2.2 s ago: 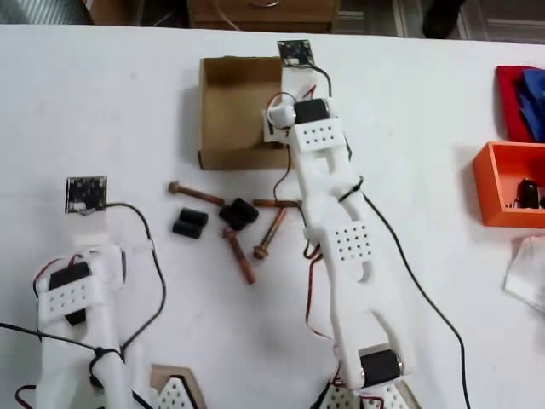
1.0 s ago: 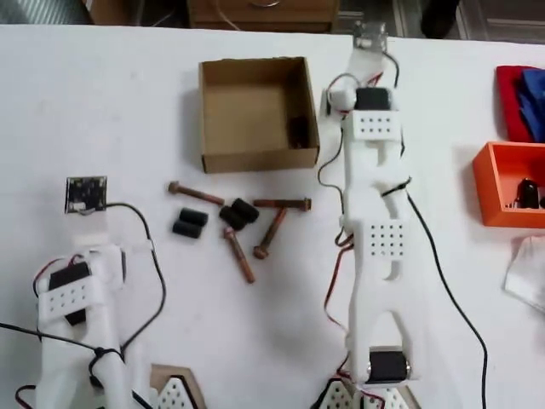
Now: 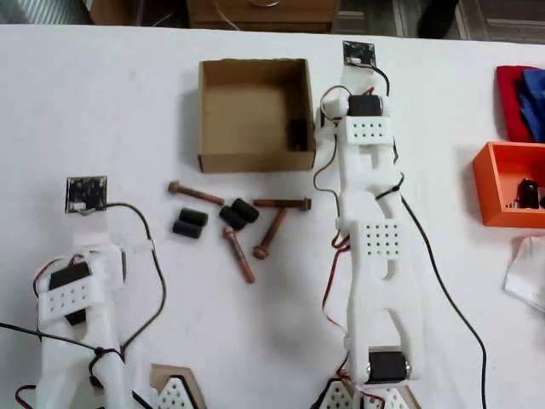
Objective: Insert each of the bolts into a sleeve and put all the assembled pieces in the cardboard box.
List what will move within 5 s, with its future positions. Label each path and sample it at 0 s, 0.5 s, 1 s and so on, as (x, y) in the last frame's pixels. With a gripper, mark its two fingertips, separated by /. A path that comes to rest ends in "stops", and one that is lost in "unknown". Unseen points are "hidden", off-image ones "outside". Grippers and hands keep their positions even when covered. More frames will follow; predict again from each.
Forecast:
left gripper: (99, 249)/(116, 247) (99, 249)/(116, 247) (99, 249)/(116, 247) (99, 249)/(116, 247) (96, 249)/(113, 247) (95, 249)/(112, 247) (95, 249)/(112, 247) (95, 249)/(112, 247) (95, 249)/(112, 247) (96, 248)/(113, 247) (114, 244)/(134, 243)
right gripper: (322, 136)/(344, 136) (318, 136)/(341, 136) (340, 118)/(362, 118) (324, 124)/(347, 123) (255, 188)/(279, 178) (232, 215)/(255, 201) (236, 218)/(258, 204) (236, 221)/(256, 208) (238, 218)/(253, 208) (245, 210)/(261, 200) (284, 184)/(301, 177)

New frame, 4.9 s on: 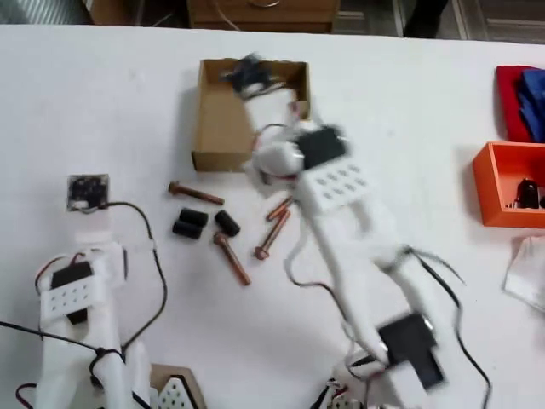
black sleeve: hidden (370, 187) (368, 198) (366, 209) stops
copper bolt: (232, 258) (232, 258) (232, 258) (232, 258) (232, 258) (232, 257) (228, 258) (223, 257) (217, 260) (214, 265) (215, 267)
left gripper: (100, 247)/(118, 245) (170, 232)/(200, 235) (184, 231)/(213, 232) (198, 230)/(227, 228) (209, 235)/(239, 233) (212, 238)/(242, 235) (208, 239)/(234, 232) (204, 239)/(225, 231) (205, 241)/(222, 235) (210, 243)/(226, 243) (214, 244)/(230, 248)
right gripper: (265, 182)/(282, 175) (362, 192)/(380, 188) (360, 203)/(378, 199) (358, 215)/(376, 210) stops

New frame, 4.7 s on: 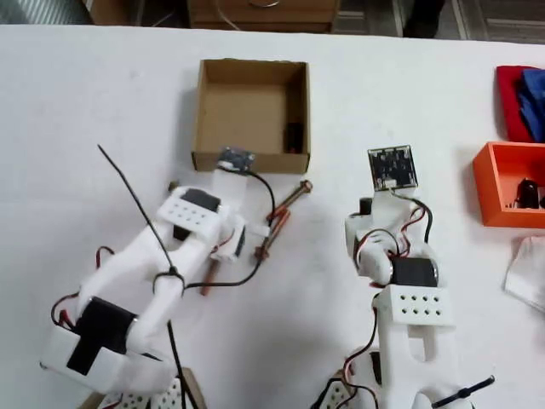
black sleeve: (366, 209) (366, 209) (366, 209) (367, 213) (342, 210) (284, 185) (274, 185) (274, 185) (280, 183) (288, 181) (288, 181)
copper bolt: (214, 267) (215, 268) (213, 265) (208, 245) (209, 195) (198, 156) (230, 164) (258, 151) (268, 138) (274, 139) (278, 140)
left gripper: (214, 243)/(229, 247) (215, 245)/(230, 249) (213, 242)/(228, 246) (206, 228)/(221, 232) (201, 190)/(216, 194) (185, 148)/(202, 151) (211, 153)/(230, 156) (239, 138)/(258, 142) (250, 124)/(269, 128) (258, 124)/(276, 129) (264, 123)/(282, 128)
right gripper: (358, 215)/(376, 210) (358, 215)/(376, 210) (358, 215)/(376, 210) (357, 216)/(377, 212) (332, 212)/(351, 206) (273, 188)/(292, 179) (263, 188)/(282, 178) (263, 189)/(283, 179) (269, 187)/(289, 177) (278, 185)/(296, 176) (278, 185)/(296, 176)

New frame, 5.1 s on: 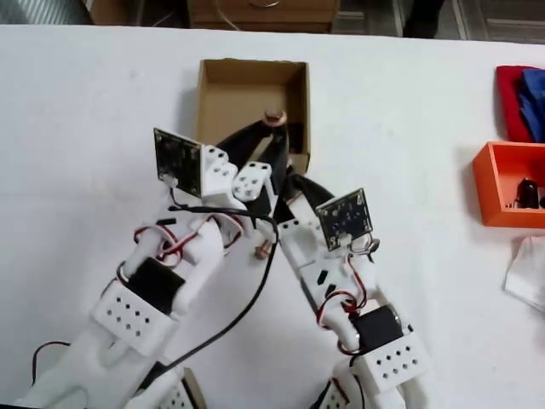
black sleeve: (288, 181) (288, 181) (288, 181) (288, 181) (312, 177) (322, 109) hidden hidden hidden hidden hidden
copper bolt: (279, 140) (282, 152) (285, 165) (286, 176) (311, 172) (322, 106) (298, 110) (286, 120) (279, 126) (273, 132) (273, 139)
left gripper: (266, 123)/(284, 128) (270, 140)/(289, 146) (275, 157)/(294, 164) (271, 171)/(308, 180) (195, 163)/(217, 169) (127, 226)/(141, 229) (114, 244)/(127, 245) stops
right gripper: (278, 185)/(296, 176) (278, 185)/(296, 176) (278, 185)/(296, 176) (278, 185)/(296, 176) (301, 175)/(322, 169) (311, 115)/(333, 111) (288, 111)/(307, 108) (277, 118)/(295, 115) (270, 125)/(289, 121) (265, 131)/(284, 127) (264, 136)/(284, 133)

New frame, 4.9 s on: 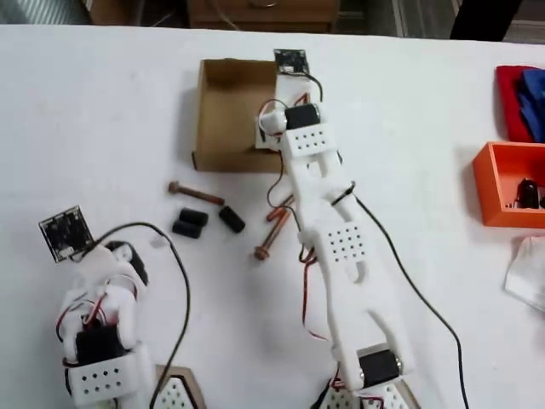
black sleeve: (232, 220) (232, 220) (232, 220) (232, 220) hidden hidden hidden hidden (346, 200) (358, 222) (372, 224)
left gripper: (113, 244)/(127, 245) (113, 244)/(127, 245) (113, 244)/(127, 245) (112, 242)/(125, 243) (112, 242)/(125, 243) (112, 242)/(125, 243) (112, 242)/(125, 243) (114, 244)/(127, 245) (120, 243)/(134, 245) (124, 224)/(140, 227) (182, 199)/(202, 206)
right gripper: (265, 136)/(284, 133) (261, 137)/(286, 133) (263, 129)/(288, 124) (247, 155)/(272, 145) (224, 221)/(247, 206) (222, 223)/(243, 211) (227, 214)/(244, 204) (262, 185)/(279, 177) (337, 206)/(355, 199) (348, 225)/(367, 220) (362, 224)/(381, 221)

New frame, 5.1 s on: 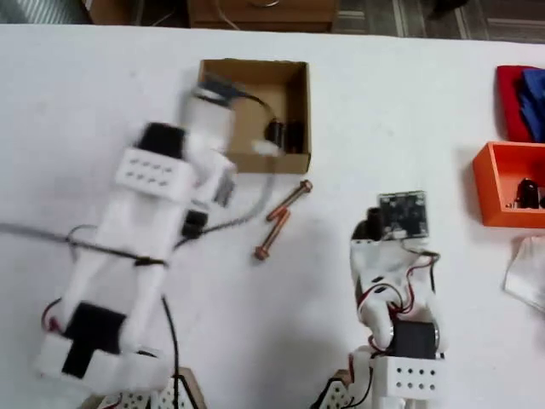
black sleeve: (375, 223) (382, 223) (389, 223) (397, 222) stops
copper bolt: (272, 235) hidden hidden hidden (198, 226) (155, 230) (145, 234) stops
left gripper: (196, 194)/(217, 202) (215, 208)/(234, 216) (234, 223)/(251, 231) (253, 237)/(267, 245) (194, 225)/(204, 236) (136, 227)/(141, 238) (125, 210)/(129, 224) (125, 189)/(130, 204) (115, 210)/(144, 206) (125, 233)/(154, 221) (131, 247)/(157, 231)
right gripper: (364, 222)/(384, 221) (372, 221)/(391, 221) (379, 220)/(399, 221) (386, 219)/(406, 221) stops

